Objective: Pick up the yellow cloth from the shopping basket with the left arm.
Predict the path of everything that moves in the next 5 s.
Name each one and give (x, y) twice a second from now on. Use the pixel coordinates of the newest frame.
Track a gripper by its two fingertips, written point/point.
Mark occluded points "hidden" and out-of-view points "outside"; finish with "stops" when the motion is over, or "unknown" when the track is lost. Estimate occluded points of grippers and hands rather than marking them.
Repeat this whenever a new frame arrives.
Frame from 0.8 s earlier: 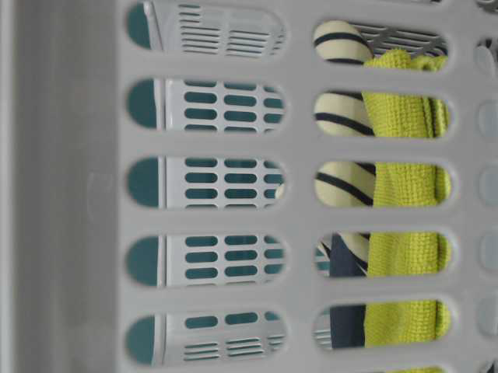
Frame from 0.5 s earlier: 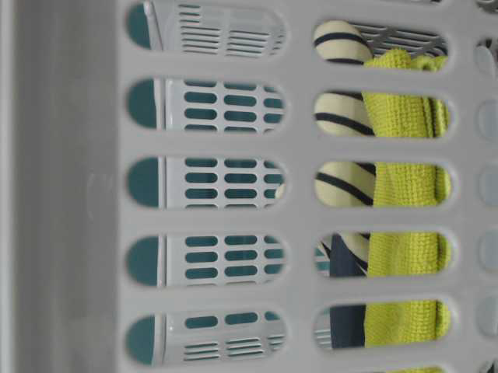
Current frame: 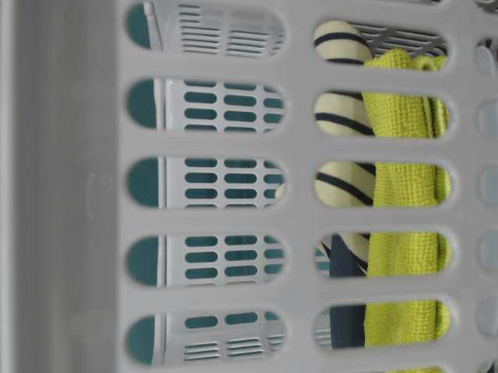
yellow cloth: (408, 216) (408, 216) (409, 216) (408, 216) (347, 222) hidden hidden hidden hidden hidden hidden
black robot gripper: outside outside outside (445, 200)/(446, 234) (379, 205)/(377, 223) outside outside outside outside outside outside

